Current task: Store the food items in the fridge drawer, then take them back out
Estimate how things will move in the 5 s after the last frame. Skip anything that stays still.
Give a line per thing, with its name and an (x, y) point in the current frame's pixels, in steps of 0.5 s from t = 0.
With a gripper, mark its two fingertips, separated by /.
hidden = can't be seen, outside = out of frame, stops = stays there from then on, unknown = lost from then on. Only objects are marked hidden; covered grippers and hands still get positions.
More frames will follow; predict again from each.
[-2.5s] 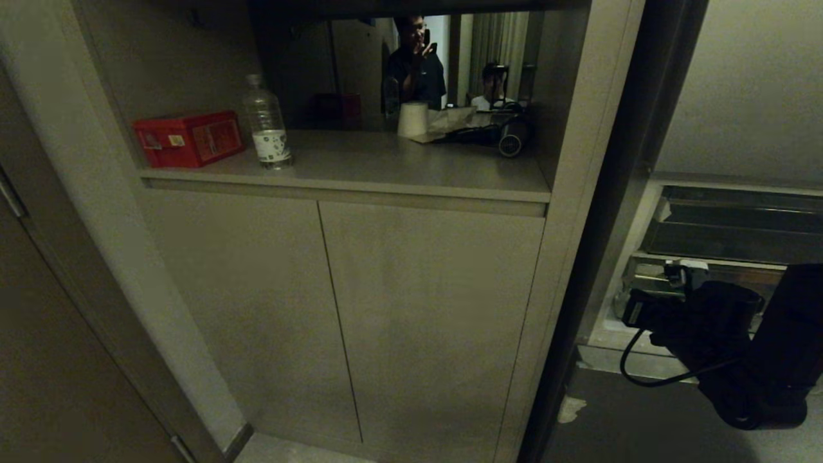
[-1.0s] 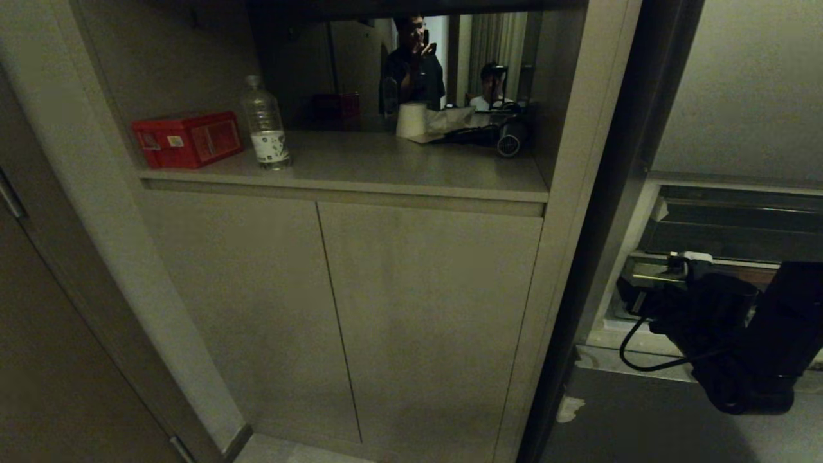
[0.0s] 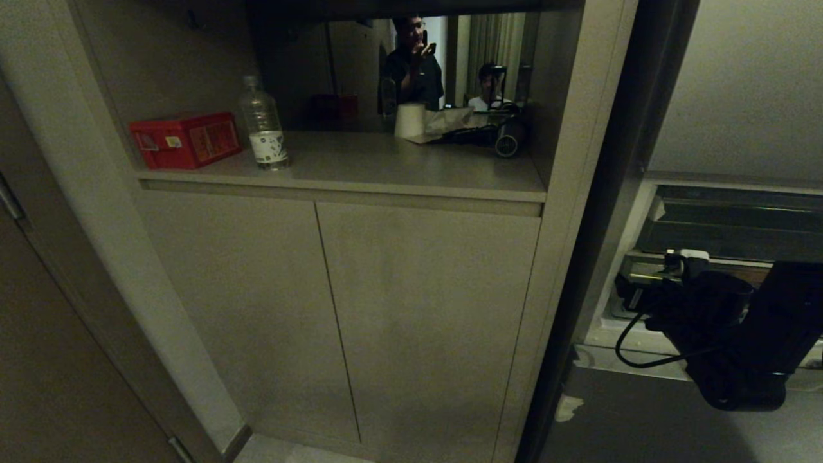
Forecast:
clear plastic fridge drawer: (720, 295) (720, 295) (720, 295) (723, 295) (724, 295) (724, 295) (721, 294) (709, 291) (634, 271) (574, 255) (574, 255)
green bell pepper: hidden hidden hidden hidden hidden hidden (680, 282) (667, 278) (588, 263) (525, 251) (525, 251)
brown potato: hidden hidden hidden hidden hidden hidden (755, 279) (741, 274) (654, 252) (584, 234) (584, 234)
robot's right gripper: (601, 273)/(646, 277) (604, 276)/(622, 277) (609, 277)/(610, 277) (614, 281)/(616, 281) (631, 288)/(632, 288) (670, 310)/(672, 310) (697, 322)/(698, 323) (700, 324)/(701, 324) (692, 323)/(694, 323) (640, 319)/(641, 319) (577, 307)/(578, 307)

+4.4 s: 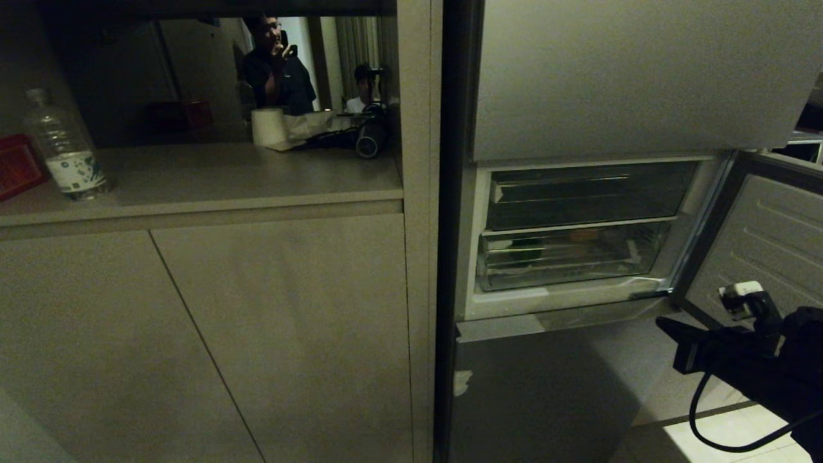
robot's right gripper: (656, 320)/(657, 320) (588, 311)/(589, 310) (553, 299)/(554, 299) (518, 286)/(543, 281) (491, 268)/(527, 262) (489, 258)/(529, 254) (486, 262)/(528, 258) (483, 259)/(525, 255) stops

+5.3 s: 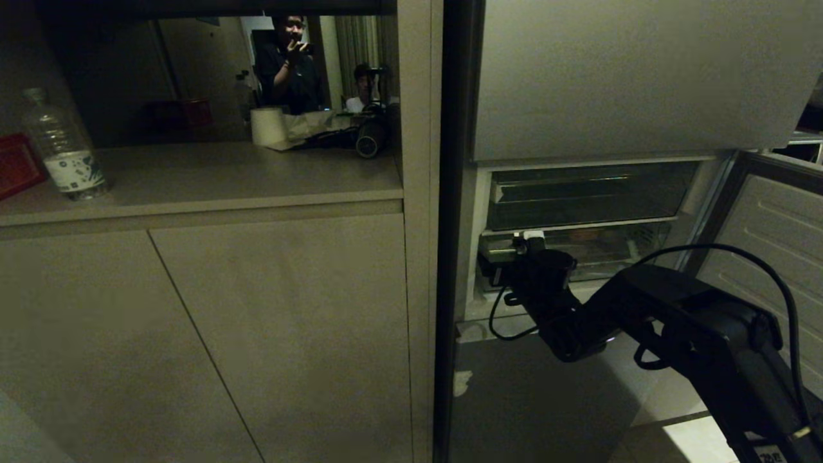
clear plastic fridge drawer: (574, 255) (574, 255) (574, 255) (575, 255) (579, 259) (583, 263) (587, 267) (588, 270) stops
brown potato: (584, 234) (584, 234) (584, 234) (585, 235) (591, 237) (598, 241) (605, 245) (612, 250) (619, 255) hidden hidden
robot's right gripper: (481, 253)/(522, 250) (487, 252)/(516, 250) (497, 251)/(498, 251) (496, 252)/(498, 252) (502, 261)/(503, 261) (513, 268)/(514, 267) (525, 278)/(527, 277) (521, 285)/(552, 284) (541, 294)/(587, 294) (574, 297)/(612, 296) (580, 256)/(581, 256)

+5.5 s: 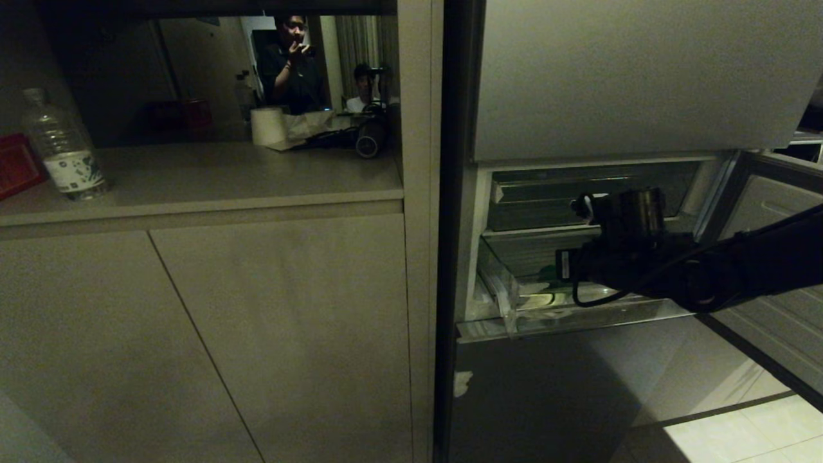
clear plastic fridge drawer: (590, 274) (592, 277) (594, 280) (598, 287) (604, 296) (608, 303) (613, 310) (613, 310) (612, 314) (607, 327) (603, 338)
green bell pepper: (557, 279) (560, 282) (562, 286) (568, 292) (576, 302) (583, 309) (589, 316) (589, 316) (587, 321) (583, 333) (579, 343)
brown potato: hidden hidden hidden hidden hidden hidden hidden (656, 284) (654, 289) (648, 300) (644, 309)
robot's right gripper: (569, 257)/(570, 257) (562, 255)/(563, 254) (578, 269)/(579, 269) (600, 278)/(601, 278) (619, 284)/(620, 284) (622, 293)/(624, 293) (634, 305)/(636, 305) (641, 271)/(642, 271) (676, 294)/(678, 293) (658, 294)/(659, 294) (626, 296)/(627, 296)

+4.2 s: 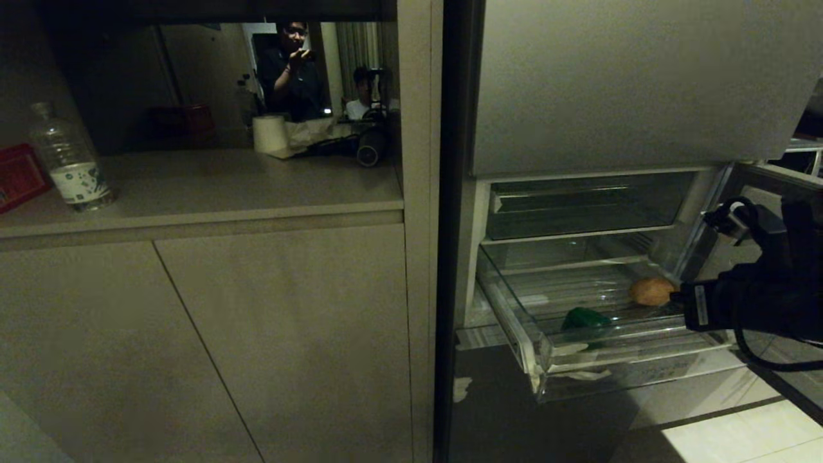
clear plastic fridge drawer: (611, 318) (605, 333) (602, 340) (599, 347) stops
green bell pepper: (586, 324) (580, 339) (578, 346) (576, 353) stops
brown potato: (652, 292) (646, 305) (643, 312) (640, 317) (639, 320) (639, 320) hidden hidden hidden hidden hidden
robot's right gripper: (675, 294)/(676, 294) (641, 293)/(643, 292) (623, 305)/(624, 304) (619, 320)/(620, 320) (595, 330)/(612, 327) (573, 330)/(608, 321) (559, 340)/(598, 330) (566, 346)/(608, 337) (559, 350)/(600, 342) (555, 357)/(596, 349) (553, 359)/(593, 351)

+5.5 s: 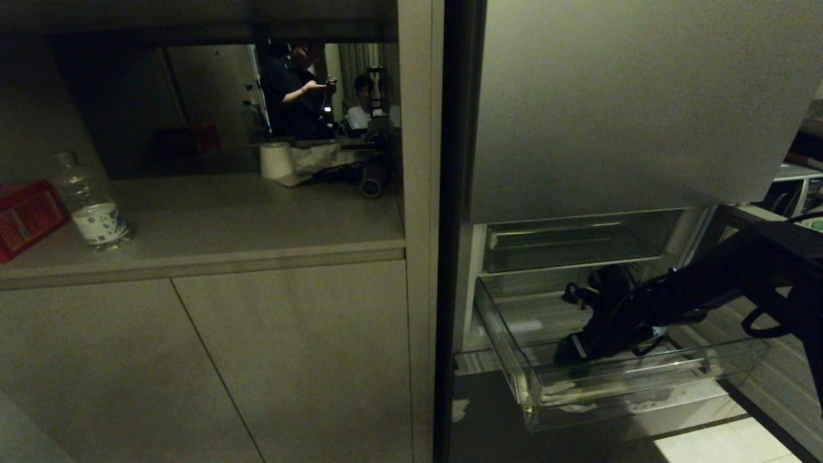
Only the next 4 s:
green bell pepper: (574, 355) (587, 347) (658, 342) (747, 347) hidden hidden hidden hidden hidden
robot's right gripper: (561, 356)/(590, 350) (567, 347)/(598, 340) (623, 335)/(666, 325) (785, 354)/outside outside outside stops

